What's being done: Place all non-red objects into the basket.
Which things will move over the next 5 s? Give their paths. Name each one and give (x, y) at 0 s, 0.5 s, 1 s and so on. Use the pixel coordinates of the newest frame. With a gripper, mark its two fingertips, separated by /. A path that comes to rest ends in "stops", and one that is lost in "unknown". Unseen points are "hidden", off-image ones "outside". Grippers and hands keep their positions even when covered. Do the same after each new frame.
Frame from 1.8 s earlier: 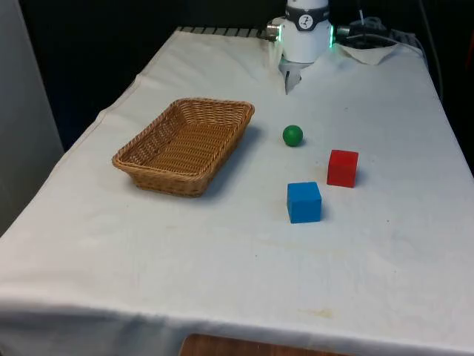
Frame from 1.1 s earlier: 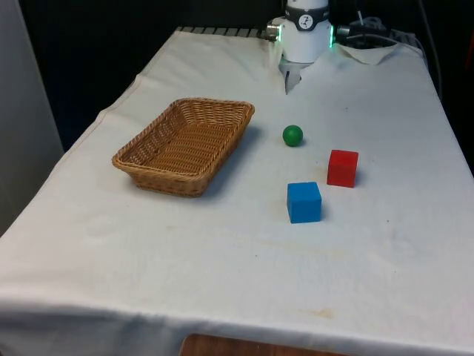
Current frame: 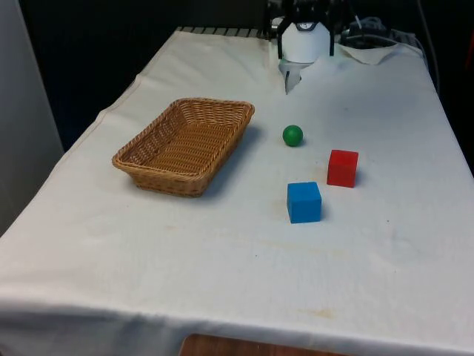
green ball: (293, 136) (293, 136) (293, 136) (293, 136) (293, 136) (293, 136) (294, 136) (295, 134) (296, 118) (292, 99) (274, 83)
black two-finger gripper: (280, 58)/(332, 55) (276, 77)/(326, 75) (273, 96)/(320, 95) (270, 111)/(316, 112) (271, 119)/(317, 119) (273, 127)/(318, 128) (278, 136)/(314, 137) (283, 140)/(307, 141) (284, 124)/(309, 125) (279, 107)/(305, 106) (261, 92)/(288, 91)

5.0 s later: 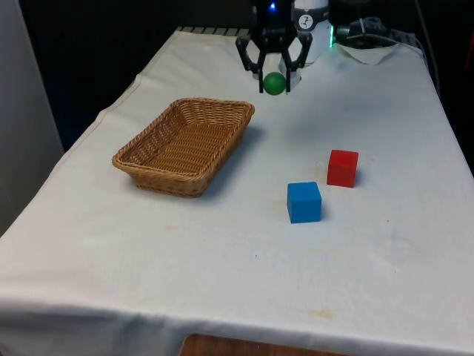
green ball: (274, 83) (248, 82) (223, 97) (205, 119) (205, 132) (209, 144) (211, 148) stops
black two-finger gripper: (261, 92)/(288, 91) (235, 91)/(262, 90) (211, 104)/(237, 102) (193, 125)/(219, 124) (186, 133)/(219, 131) (181, 137)/(223, 134) (176, 125)/(224, 122) (187, 113)/(238, 109) (213, 115)/(267, 108) (236, 125)/(292, 118) (255, 139)/(313, 133)

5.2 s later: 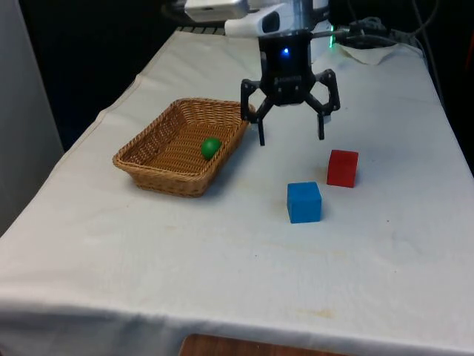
blue cube: (304, 202) (304, 202) (304, 202) (304, 202) (304, 202) (307, 202) (316, 202) (311, 186) (296, 163) (276, 140) (253, 121)
black two-finger gripper: (262, 145)/(321, 139) (270, 158)/(328, 153) (277, 171)/(335, 166) (284, 185)/(341, 180) (287, 195)/(343, 191) (292, 204)/(344, 200) (301, 209)/(338, 206) (295, 193)/(330, 190) (279, 170)/(316, 168) (258, 147)/(295, 145) (235, 127)/(271, 126)

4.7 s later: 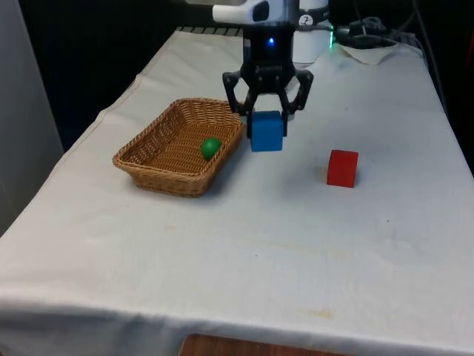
blue cube: (267, 131) (244, 114) (222, 99) (207, 90) (204, 90) (203, 103) (207, 119) (207, 122) (206, 125) stops
black two-finger gripper: (249, 137)/(285, 136) (226, 120)/(261, 119) (205, 104)/(239, 103) (191, 95)/(223, 94) (188, 95)/(219, 94) (188, 108)/(217, 106) (193, 122)/(221, 119) (190, 123)/(225, 120) (187, 124)/(228, 120) (184, 120)/(229, 116) (186, 107)/(233, 102)

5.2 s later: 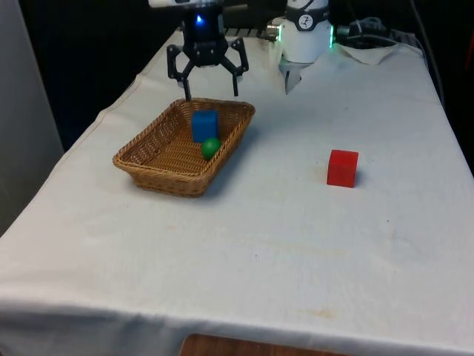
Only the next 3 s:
black two-finger gripper: (189, 100)/(236, 95) (209, 98)/(258, 92) (229, 98)/(281, 92) (253, 100)/(306, 93) (262, 102)/(317, 94) (255, 98)/(312, 94) (241, 93)/(298, 92)

